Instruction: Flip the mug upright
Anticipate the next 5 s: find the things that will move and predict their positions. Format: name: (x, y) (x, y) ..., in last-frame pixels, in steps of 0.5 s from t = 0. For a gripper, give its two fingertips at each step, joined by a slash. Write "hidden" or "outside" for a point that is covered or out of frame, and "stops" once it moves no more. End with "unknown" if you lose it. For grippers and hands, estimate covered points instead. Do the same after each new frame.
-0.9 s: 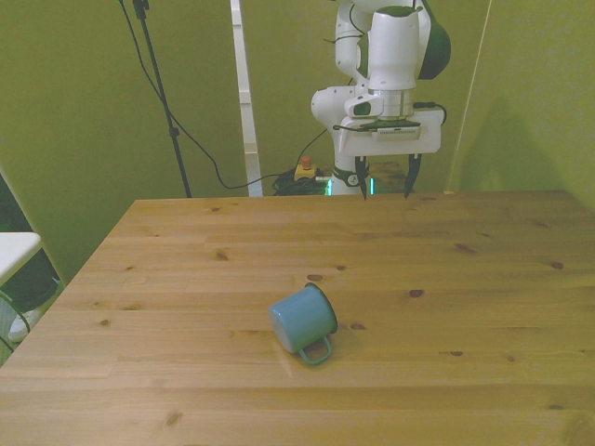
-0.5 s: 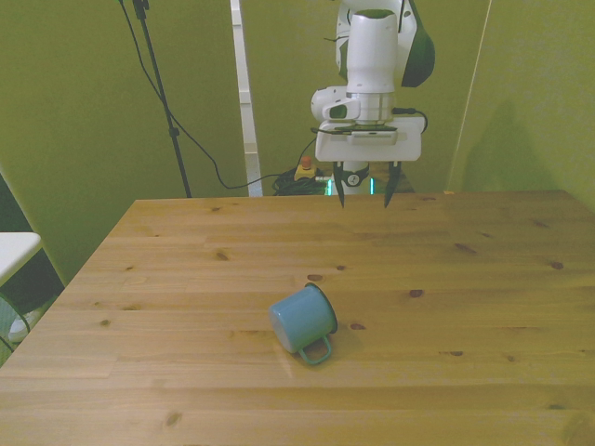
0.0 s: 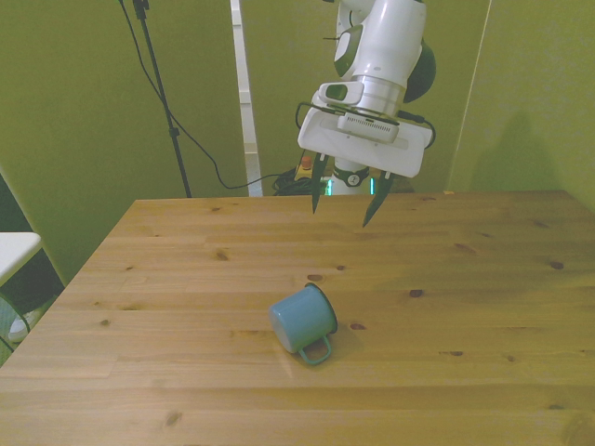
blue enamel mug: (304, 322) (304, 322) (304, 322) (304, 322) (304, 323) (304, 324) (305, 324) (305, 324) (313, 334) (320, 318) (370, 285)
gripper: (316, 211)/(361, 223) (309, 227)/(352, 250) (305, 240)/(345, 271) (304, 260)/(338, 291) (294, 278)/(327, 312) (286, 288)/(319, 323) (279, 295)/(310, 328) (286, 305)/(301, 322) (291, 311)/(296, 316) (300, 297)/(300, 297) (347, 270)/(347, 270)

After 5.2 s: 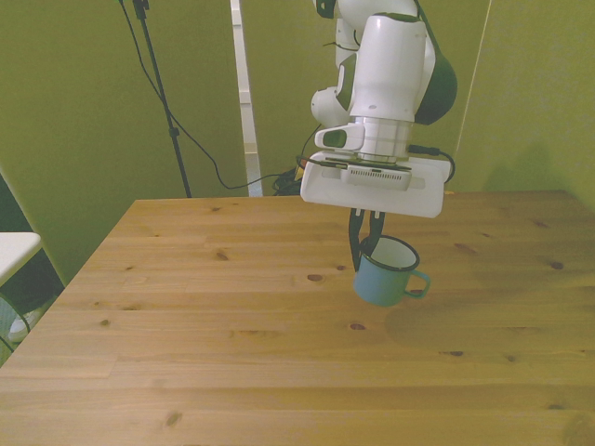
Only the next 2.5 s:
blue enamel mug: (390, 271) (407, 269) (412, 277) (409, 285) (406, 283) (403, 282)
gripper: (358, 266)/(358, 266) (373, 264)/(373, 264) (382, 274)/(382, 274) (381, 285)/(381, 285) (373, 289)/(375, 289) (355, 274)/(371, 275)

